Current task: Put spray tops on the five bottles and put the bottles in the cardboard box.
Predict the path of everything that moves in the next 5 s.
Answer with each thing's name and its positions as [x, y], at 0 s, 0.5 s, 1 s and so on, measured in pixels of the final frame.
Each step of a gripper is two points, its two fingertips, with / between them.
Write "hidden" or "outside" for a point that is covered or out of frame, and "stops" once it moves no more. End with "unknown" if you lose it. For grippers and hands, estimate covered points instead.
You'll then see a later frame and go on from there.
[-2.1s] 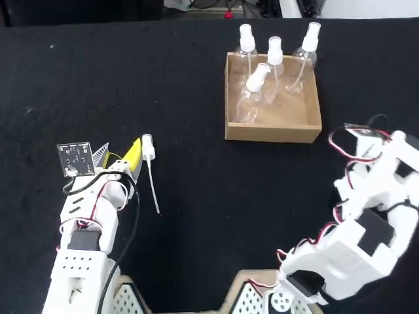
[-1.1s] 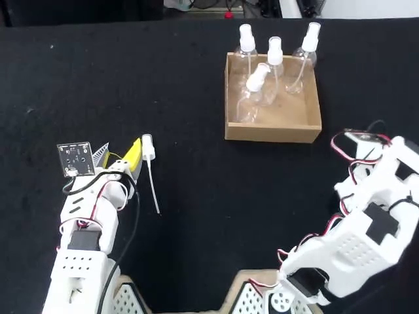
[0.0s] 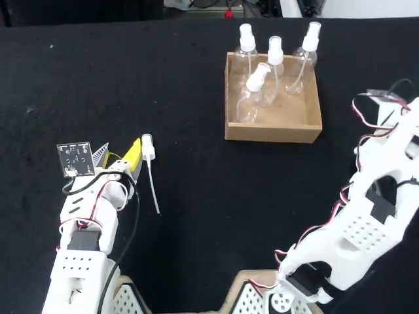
right gripper: [365, 164]/[395, 175] [354, 169]/[384, 180] [348, 174]/[380, 185] [356, 180]/[385, 191] [361, 178]/[390, 189] [366, 175]/[395, 186] [367, 175]/[395, 187] [354, 187]/[384, 199] [370, 175]/[399, 187] [366, 171]/[397, 183] [362, 167]/[394, 179]

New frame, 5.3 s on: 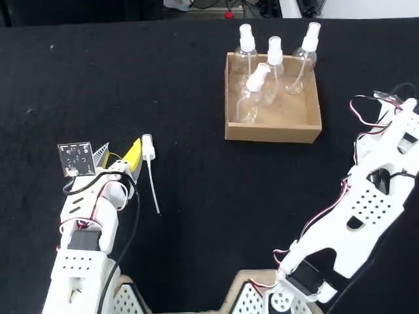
clear plastic bottle: [378, 175] [379, 176] [379, 177] [387, 178] [384, 187] hidden hidden [251, 157] [238, 148] [238, 150] [232, 155]
right gripper: [360, 164]/[393, 176] [366, 169]/[392, 179] [367, 170]/[392, 180] [375, 168]/[400, 178] [371, 172]/[399, 182] [342, 172]/[372, 179] [293, 162]/[324, 162] [236, 147]/[268, 140] [218, 145]/[254, 140] [218, 140]/[257, 142] [212, 148]/[249, 147]

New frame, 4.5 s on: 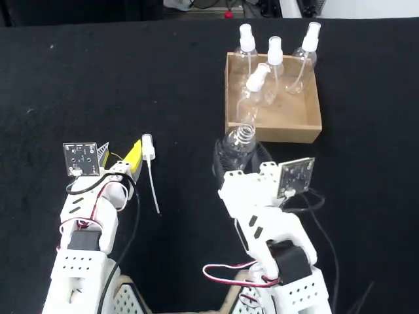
white spray top with tube: [150, 164] [150, 164] [150, 164] [150, 164] [150, 164] [150, 164] [146, 164] [134, 147] [125, 122] [148, 79] [192, 63]
clear plastic bottle: [238, 150] [232, 155] [225, 161] [225, 161] [225, 161] [225, 161] [225, 161] [223, 162] [217, 163] [203, 166] [203, 166]
left gripper: [109, 142]/[140, 139] [108, 141]/[140, 138] [107, 140]/[139, 137] [117, 135]/[149, 135] [128, 142]/[158, 141] [131, 150]/[160, 145] [134, 148]/[155, 145] [126, 125]/[146, 123] [117, 94]/[138, 94] [132, 51]/[161, 52] [180, 37]/[206, 39]
right gripper: [218, 140]/[257, 142] [212, 148]/[249, 147] [206, 156]/[242, 151] [206, 156]/[242, 151] [206, 156]/[242, 151] [206, 156]/[242, 151] [206, 156]/[242, 151] [204, 157]/[239, 151] [198, 160]/[232, 151] [183, 164]/[217, 150] [183, 164]/[217, 150]

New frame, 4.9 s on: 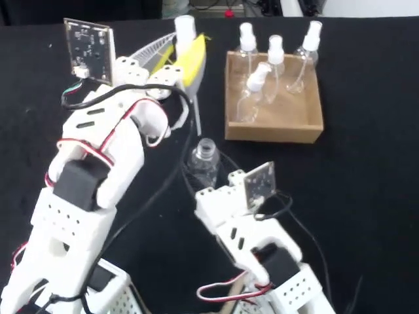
white spray top with tube: [189, 60] [203, 76] [208, 77] [204, 78] [207, 72] [201, 80] [198, 90] [201, 103] [210, 129] [208, 139] [205, 150]
left gripper: [177, 33]/[203, 35] [194, 51]/[220, 54] [201, 50]/[227, 57] [197, 52]/[223, 60] [198, 47]/[225, 55] [189, 57]/[217, 65] [187, 68]/[214, 76] [192, 82]/[217, 90] [208, 109]/[230, 119] [205, 115]/[231, 127] [174, 118]/[213, 134]

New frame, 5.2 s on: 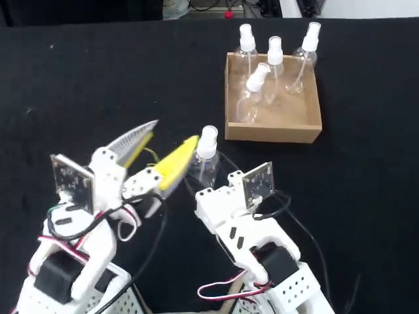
white spray top with tube: [205, 150] [299, 126] [319, 88] [319, 77] [317, 69] [316, 67] [314, 71] [312, 74] [311, 77] [313, 83] [313, 87]
clear plastic bottle: [203, 167] [287, 146] [309, 110] [310, 99] [308, 88] [306, 85] [304, 89] [303, 92] [302, 95] [304, 101] [305, 105]
left gripper: [158, 120]/[198, 136] [115, 135]/[148, 136] [116, 142]/[149, 143] stops
right gripper: [183, 164]/[217, 151] [268, 128]/[306, 134] [290, 95]/[325, 104] [295, 84]/[325, 94] [295, 77]/[322, 85] [293, 75]/[320, 83] [292, 78]/[319, 86] [291, 81]/[317, 89] [290, 83]/[317, 92] [292, 83]/[323, 93] [293, 85]/[326, 94]

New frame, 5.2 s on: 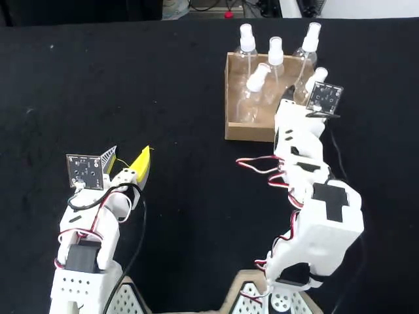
left gripper: [117, 145]/[149, 146] [117, 145]/[149, 146] [117, 145]/[149, 146] [115, 151]/[140, 151] [114, 158]/[129, 159] [112, 166]/[118, 166] [84, 209]/[90, 208] [89, 208]/[95, 207] [100, 208]/[106, 207] stops
right gripper: [293, 85]/[327, 95] [300, 95]/[339, 106] [308, 104]/[352, 117] [300, 129]/[334, 139] [289, 157]/[309, 162] [278, 186]/[284, 186] [276, 205]/[282, 205] stops

